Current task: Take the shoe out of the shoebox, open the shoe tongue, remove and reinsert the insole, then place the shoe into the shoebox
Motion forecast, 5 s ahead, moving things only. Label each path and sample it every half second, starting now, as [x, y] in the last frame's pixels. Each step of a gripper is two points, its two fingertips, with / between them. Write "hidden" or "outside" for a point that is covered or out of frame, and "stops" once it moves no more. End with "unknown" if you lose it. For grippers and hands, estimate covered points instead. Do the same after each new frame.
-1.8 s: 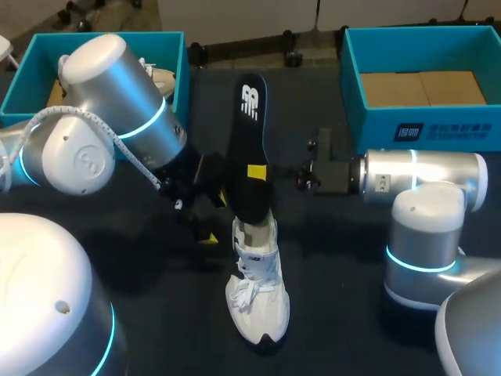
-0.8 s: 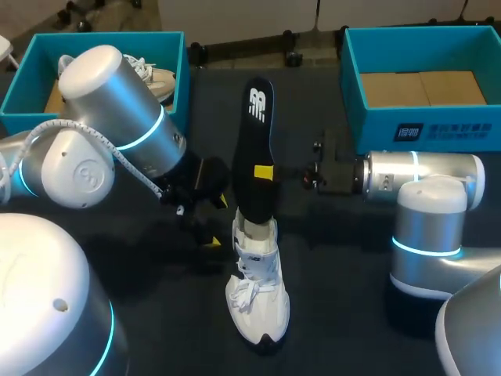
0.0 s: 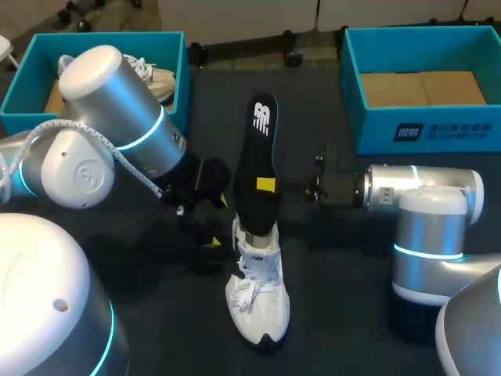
black insole with white logo: [258, 168] [257, 178] [254, 181] [255, 190] [253, 198] [252, 202] [249, 202] [247, 202] [248, 199] [249, 199] [252, 210]
robot's right gripper: [257, 184]/[257, 184] [256, 195]/[256, 195] [253, 197]/[253, 197] [256, 206]/[256, 206] [253, 218]/[252, 218] [250, 220]/[250, 220] [249, 221]/[249, 221] [248, 218]/[248, 217] [244, 207]/[244, 206] [243, 201]/[243, 200] [246, 216]/[246, 216]

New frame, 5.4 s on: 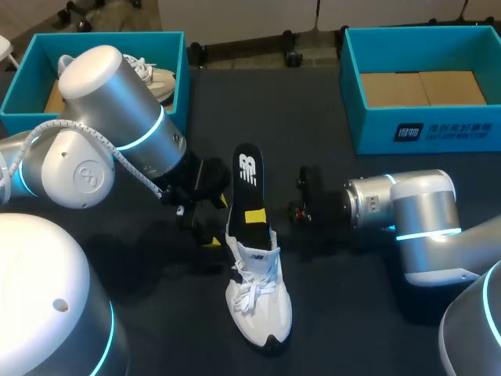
black insole with white logo: [251, 214] [252, 216] [253, 218] [254, 222] [254, 229] [254, 231] [255, 240] [255, 244] [255, 245] [256, 256] [256, 259]
robot's right gripper: [245, 219]/[245, 219] [243, 216]/[243, 214] [243, 204]/[243, 204] [245, 222]/[245, 222] [243, 222]/[244, 221] [244, 205]/[244, 205] [246, 219]/[246, 219] [243, 221]/[245, 221] [247, 208]/[247, 208] [249, 225]/[249, 225] [245, 216]/[249, 217]

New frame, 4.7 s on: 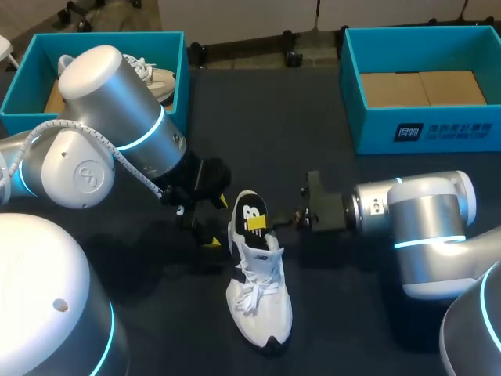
black insole with white logo: [257, 259] [256, 259] [257, 268] [258, 269] [258, 269] [258, 272] [264, 265] [266, 269] stops
white sneaker: [258, 273] [258, 273] [258, 273] [258, 272] [258, 272] [258, 273] [264, 264] [265, 268] stops
robot's left gripper: [222, 209]/[217, 243] [222, 209]/[217, 243] [222, 209]/[217, 243] [222, 209]/[217, 243] [222, 209]/[217, 243] [222, 209]/[217, 243] [222, 209]/[217, 243] [212, 202]/[208, 236] [196, 194]/[188, 225] [188, 189]/[179, 220] [164, 170]/[147, 200]
robot's right gripper: [248, 226]/[249, 226] [247, 212]/[249, 213] [251, 224]/[252, 224] [247, 220]/[251, 221] [247, 217]/[248, 217] [249, 221]/[251, 221] [248, 199]/[259, 200] [261, 188]/[272, 192] [277, 177]/[280, 179] [275, 175]/[275, 175] [263, 175]/[263, 175]

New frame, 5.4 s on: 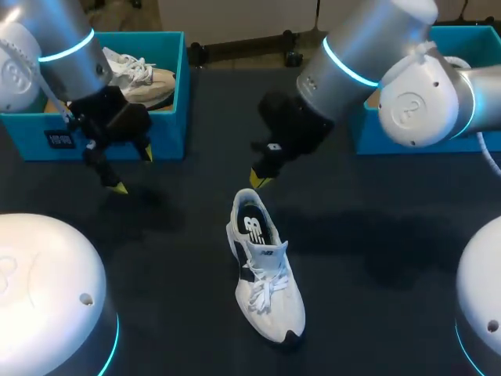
robot's left gripper: [146, 162]/[124, 191] [137, 153]/[114, 182] [126, 147]/[101, 176] [126, 145]/[101, 173] [126, 139]/[100, 165] stops
robot's right gripper: [253, 186]/[253, 186] [249, 191]/[249, 191] [239, 206]/[239, 206] [242, 208]/[242, 208] [253, 217]/[253, 217] [260, 222]/[260, 222] [263, 225]/[263, 225] [263, 227]/[263, 227] [266, 233]/[266, 233] [257, 233]/[257, 233] [256, 239]/[256, 239]

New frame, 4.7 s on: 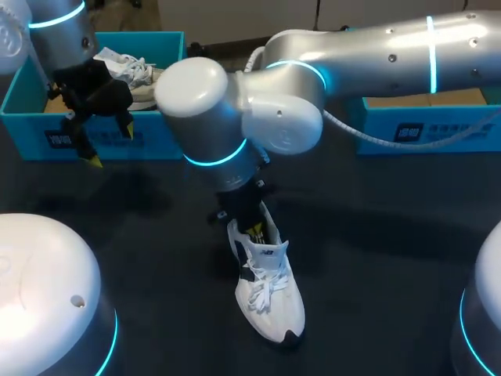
robot's right gripper: [254, 231]/[254, 231] [254, 238]/[254, 238] [257, 234]/[257, 234] [260, 241]/[265, 239] [237, 251]/[271, 238] [238, 252]/[279, 238] [240, 256]/[283, 244] [242, 266]/[287, 256] [244, 284]/[292, 278] [262, 273]/[284, 268] [263, 250]/[268, 249]

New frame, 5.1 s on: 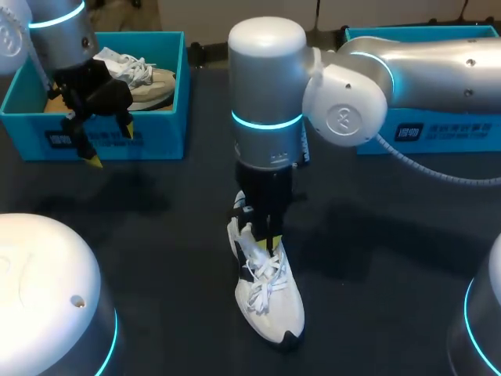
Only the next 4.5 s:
robot's right gripper: [265, 249]/[270, 248] [262, 254]/[268, 252] [257, 255]/[265, 253] [258, 245]/[264, 244] [256, 241]/[263, 238] [255, 216]/[267, 207] [250, 208]/[266, 175] [256, 209]/[250, 174] [254, 211]/[238, 178] [249, 212]/[237, 181]

